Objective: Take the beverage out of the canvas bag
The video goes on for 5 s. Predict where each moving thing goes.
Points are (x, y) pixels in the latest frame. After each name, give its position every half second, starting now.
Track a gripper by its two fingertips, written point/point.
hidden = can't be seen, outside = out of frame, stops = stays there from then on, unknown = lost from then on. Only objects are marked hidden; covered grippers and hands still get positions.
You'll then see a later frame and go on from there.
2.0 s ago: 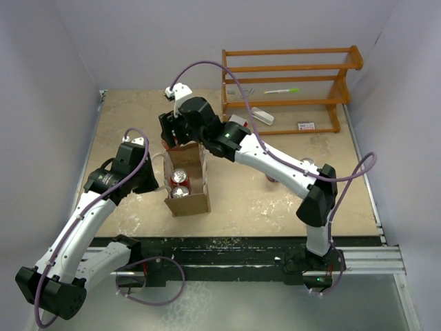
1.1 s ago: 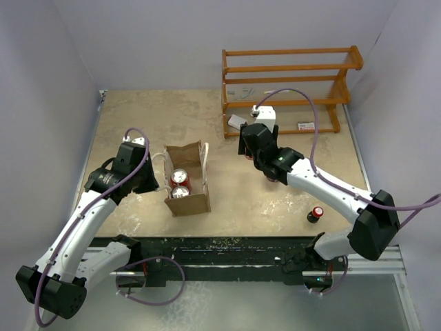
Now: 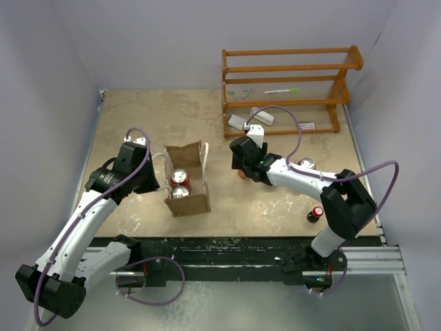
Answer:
robot's right gripper: (239, 160)/(255, 161) (242, 159)/(258, 160) (241, 159)/(258, 160) (238, 156)/(259, 156) (234, 146)/(256, 145) (220, 130)/(243, 127) (189, 129)/(211, 118) (172, 163)/(184, 147) (175, 187)/(186, 169) (174, 185)/(188, 169) (173, 177)/(187, 163)

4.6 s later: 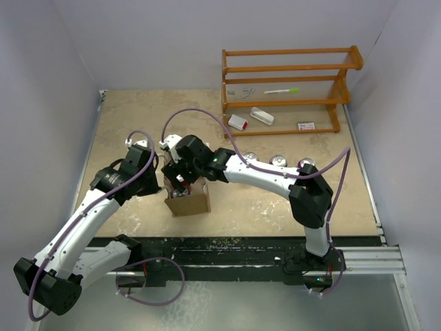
red soda can: (181, 181) (181, 181) (181, 181) (181, 181) (181, 178) (190, 160) (222, 144) (238, 144) hidden hidden (225, 166)
robot's right gripper: (174, 185)/(189, 169) (170, 176)/(185, 163) (173, 184)/(187, 171) (174, 184)/(186, 173) (174, 184)/(186, 172) (174, 156)/(189, 144) (214, 141)/(232, 130) (228, 139)/(247, 130) (222, 154)/(238, 145) (217, 161)/(233, 152) (219, 161)/(235, 154)

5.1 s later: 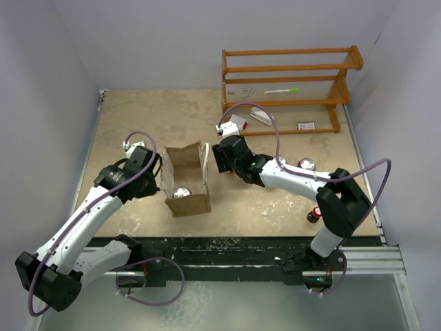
robot's right gripper: (220, 161)/(235, 155) (219, 162)/(235, 156) (217, 164)/(233, 157) (212, 156)/(232, 148) (212, 132)/(235, 122) (176, 173)/(193, 151) (177, 186)/(191, 163) (173, 185)/(188, 163) (170, 186)/(186, 165) (176, 193)/(191, 172) (178, 198)/(191, 176)

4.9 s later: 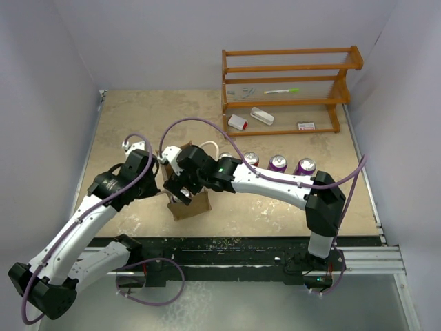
robot's right gripper: (178, 197)/(192, 176) (176, 201)/(189, 180) (175, 203)/(189, 182) (175, 202)/(189, 180) (176, 208)/(189, 187) (178, 208)/(191, 188) (178, 208)/(188, 191) (178, 207)/(187, 193) (182, 203)/(192, 189) stops

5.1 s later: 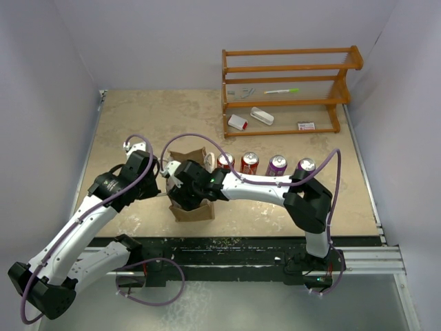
purple soda can: hidden hidden (187, 170) (188, 152) hidden hidden hidden (251, 189) stops
robot's left gripper: (154, 189)/(155, 189) (154, 189)/(155, 189) (154, 189)/(155, 189) (154, 189)/(155, 189) (154, 189)/(154, 189) (152, 189)/(156, 188) (144, 187)/(167, 183) (138, 174)/(164, 169) (132, 179)/(156, 174) (127, 169)/(153, 165) (115, 151)/(143, 152)
robot's right gripper: (184, 206)/(194, 192) (186, 198)/(197, 183) (182, 171)/(195, 158) (195, 148)/(211, 135) (241, 147)/(261, 142) (249, 181)/(267, 176) (243, 188)/(260, 184) (242, 188)/(259, 186) (239, 185)/(263, 183) (245, 143)/(273, 144) (283, 129)/(311, 133)

